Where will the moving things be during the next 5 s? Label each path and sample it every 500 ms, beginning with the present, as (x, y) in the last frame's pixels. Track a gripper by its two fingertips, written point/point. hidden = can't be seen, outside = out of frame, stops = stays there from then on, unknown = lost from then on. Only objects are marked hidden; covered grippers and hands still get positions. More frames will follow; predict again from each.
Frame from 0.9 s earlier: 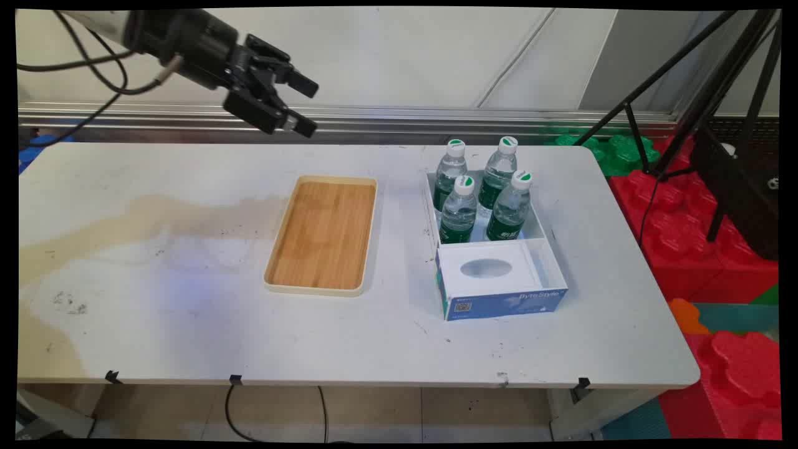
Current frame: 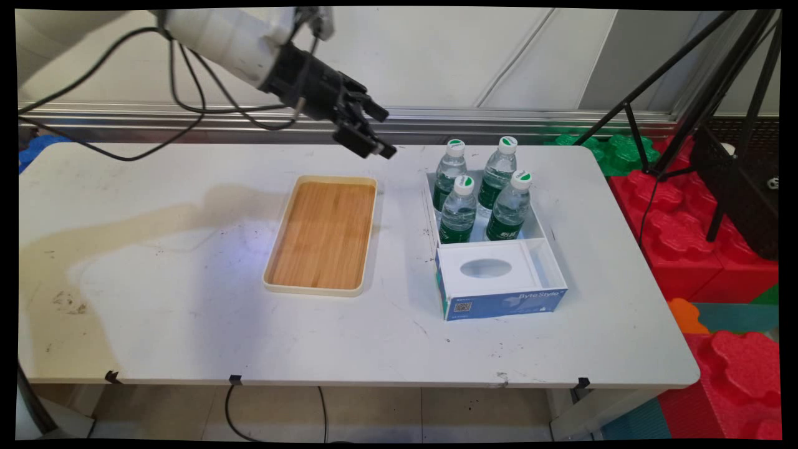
water bottle with green label: (449, 178) (449, 178) (449, 178) (449, 178) (449, 176) (449, 174) (452, 160) (444, 137) (420, 115) (390, 104) (358, 117)
gripper: (394, 153)/(387, 116) (419, 166)/(411, 130) (444, 179)/(435, 144) (452, 187)/(447, 153) (454, 184)/(454, 158) (455, 181)/(456, 157) (459, 168)/(459, 143) (454, 146)/(451, 120) (434, 124)/(430, 98) (405, 113)/(400, 86) (370, 126)/(367, 100)

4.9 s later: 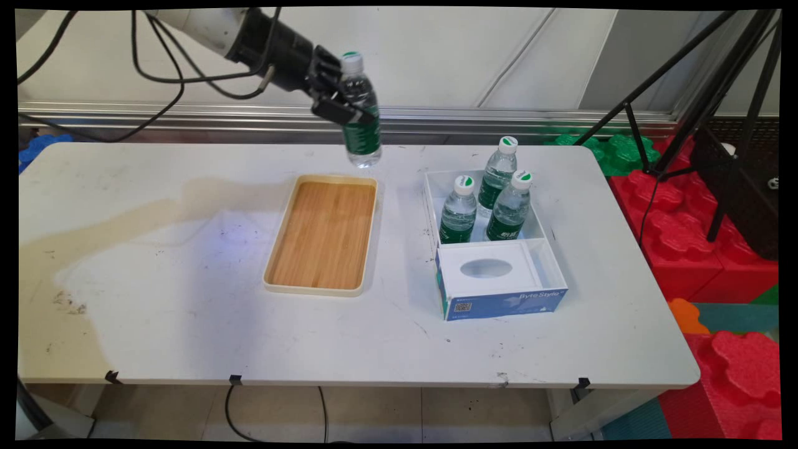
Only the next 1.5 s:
water bottle with green label: (359, 112) (355, 131) (350, 151) (347, 166)
gripper: (372, 121)/(368, 95) (366, 139)/(363, 114) (360, 157)/(359, 133) (355, 172)/(355, 148)

